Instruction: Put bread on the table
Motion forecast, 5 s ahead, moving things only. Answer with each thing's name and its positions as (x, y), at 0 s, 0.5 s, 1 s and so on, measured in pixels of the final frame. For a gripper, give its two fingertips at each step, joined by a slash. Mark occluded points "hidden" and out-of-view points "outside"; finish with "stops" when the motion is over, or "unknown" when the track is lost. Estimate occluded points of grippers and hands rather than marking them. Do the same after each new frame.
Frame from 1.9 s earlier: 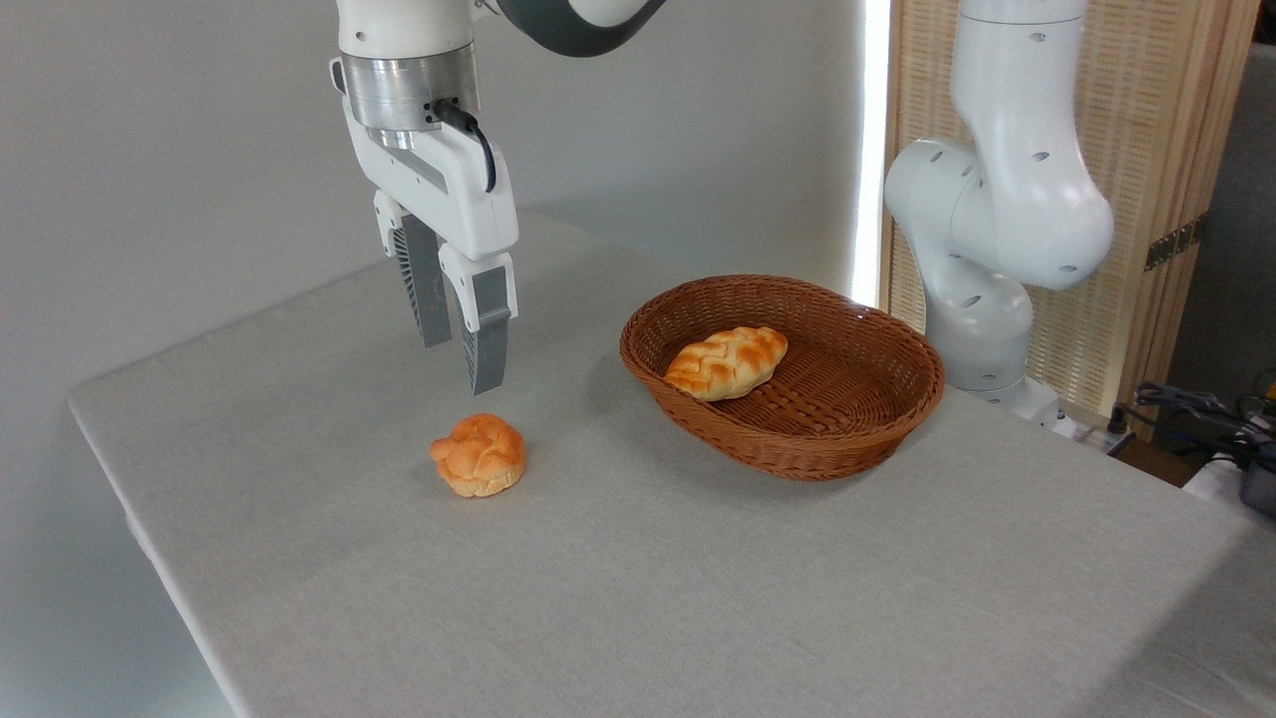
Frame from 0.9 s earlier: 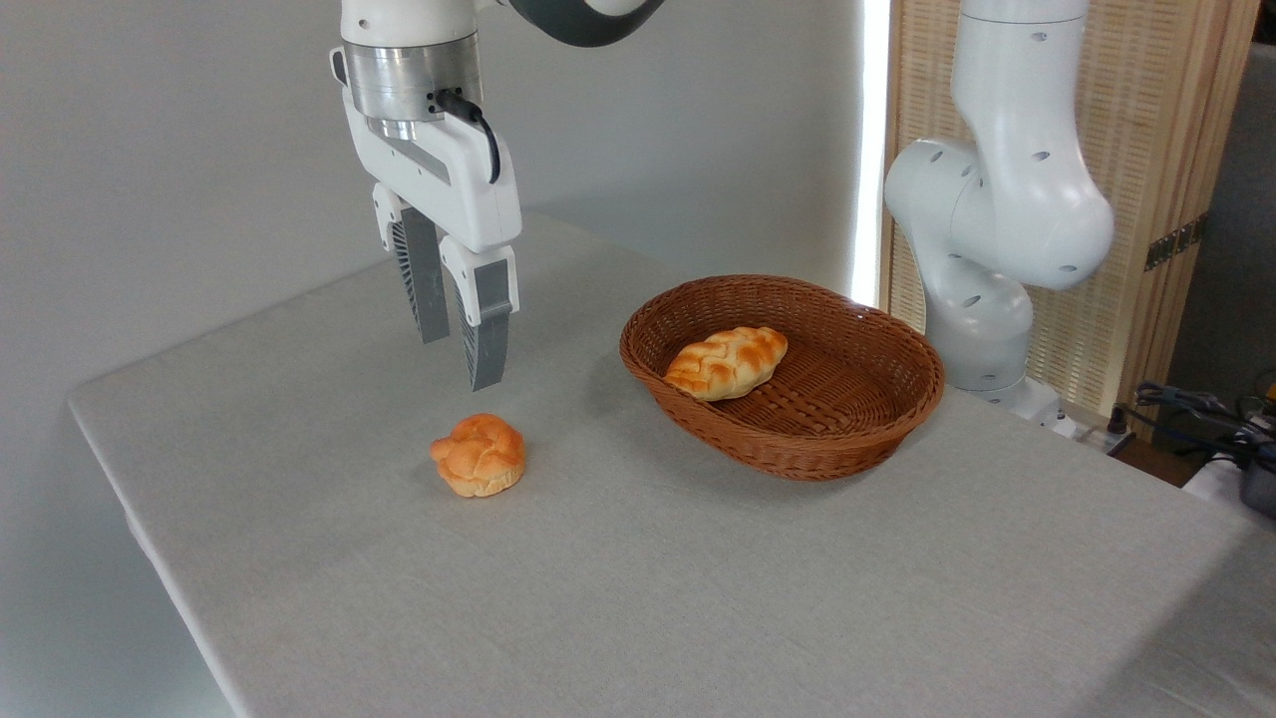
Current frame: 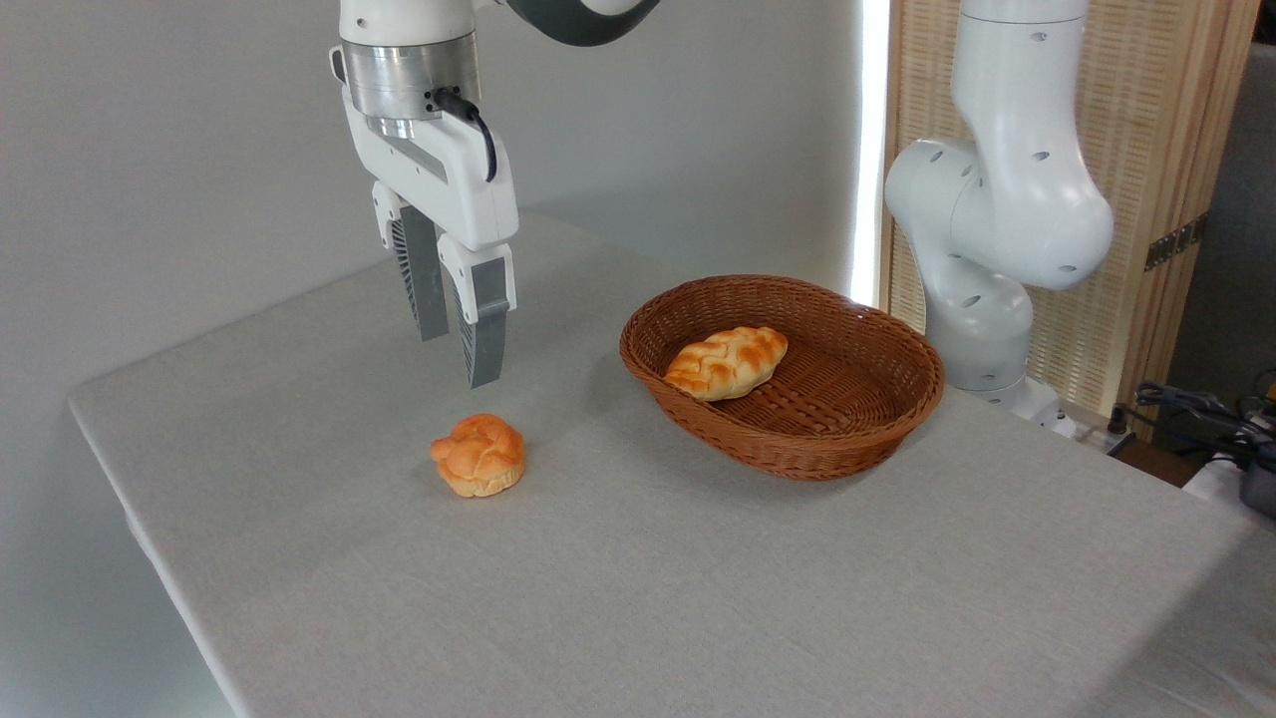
robot gripper: (433, 337)/(484, 383) (433, 335)/(482, 381) (439, 333)/(488, 379) (456, 328)/(506, 373) (473, 323)/(524, 367) (616, 314)/(662, 351) (670, 332)/(714, 367) (679, 359)/(720, 392) (683, 368)/(717, 396) stops

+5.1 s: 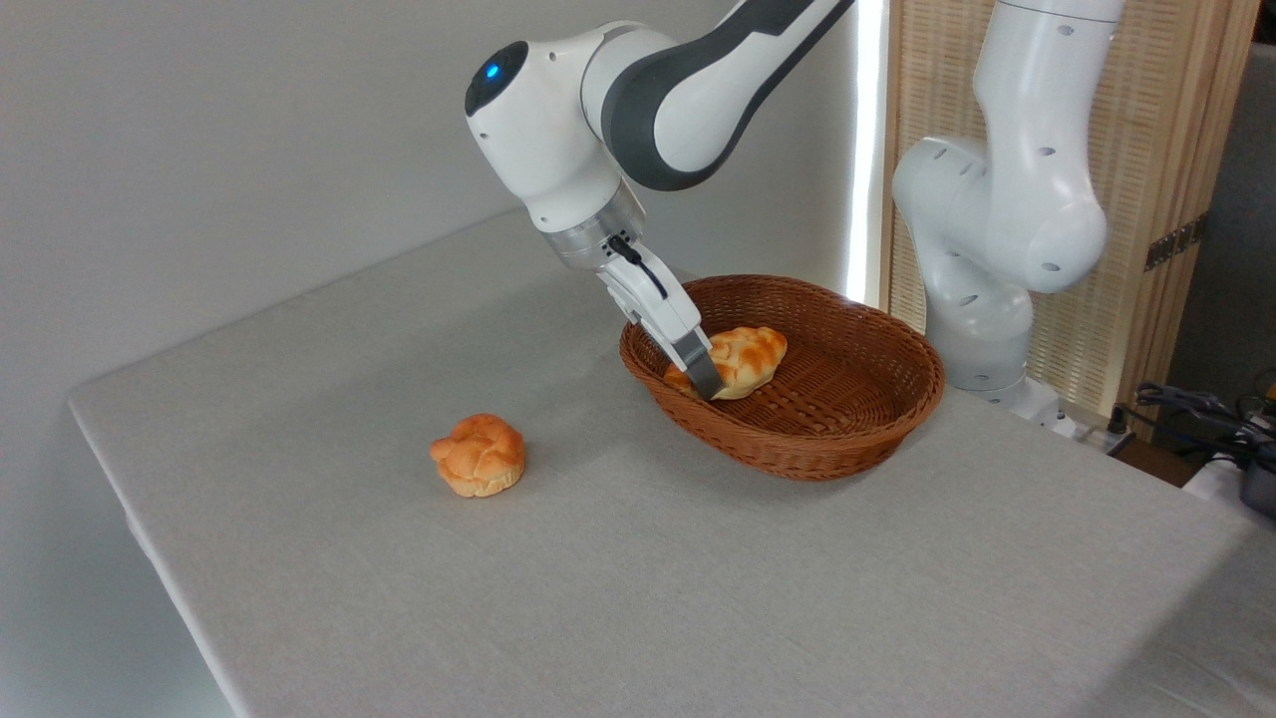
braided bread loaf: (726, 365) (731, 359) (716, 327) (613, 313) (538, 370) (544, 444) (551, 479) (543, 513) (540, 527) stops
robot gripper: (690, 375)/(710, 393) (700, 369)/(721, 386) (686, 335)/(705, 351) (579, 306)/(606, 330) (502, 354)/(533, 384) (506, 433)/(537, 463) (503, 462)/(537, 496) (467, 450)/(511, 494) (398, 391)/(453, 435) (399, 358)/(460, 396) (420, 355)/(479, 391)

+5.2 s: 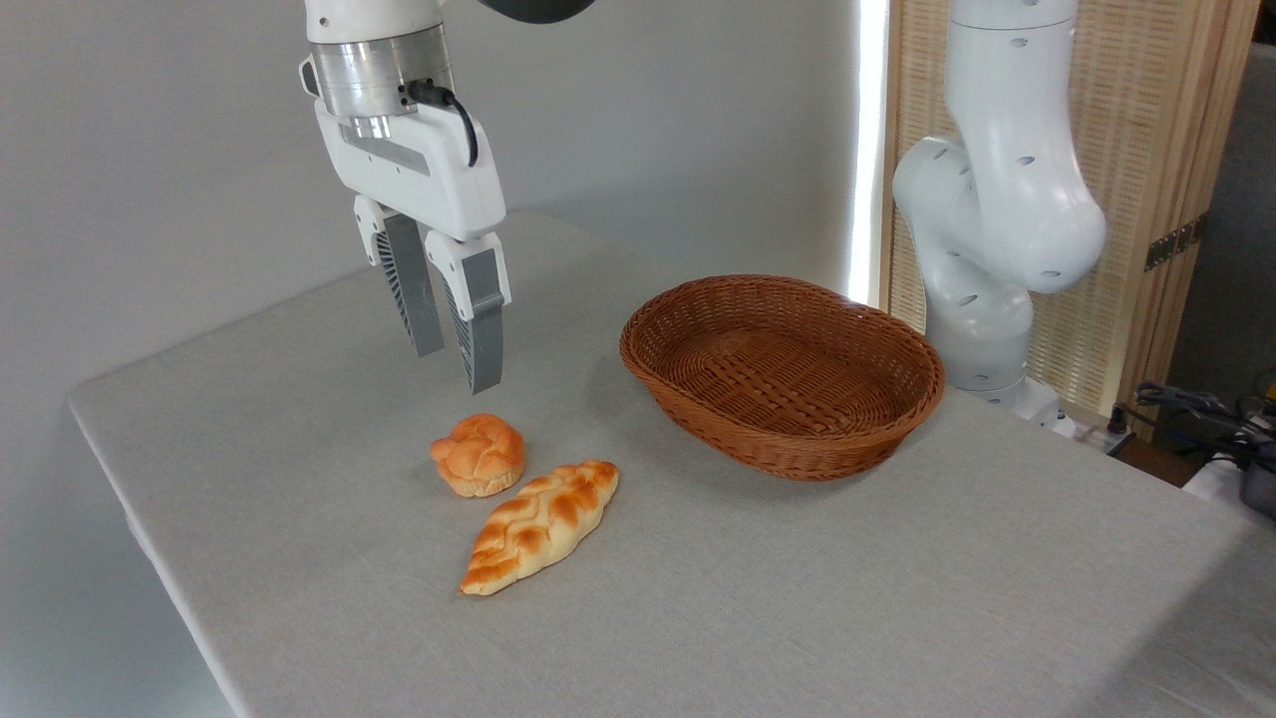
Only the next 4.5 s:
robot gripper: (429, 353)/(486, 389) (437, 393)/(490, 431) (428, 385)/(482, 422) (425, 375)/(480, 413) (424, 378)/(480, 416) (423, 380)/(479, 420) (417, 368)/(467, 408) (420, 343)/(468, 382) (419, 321)/(466, 359) (412, 318)/(462, 357)

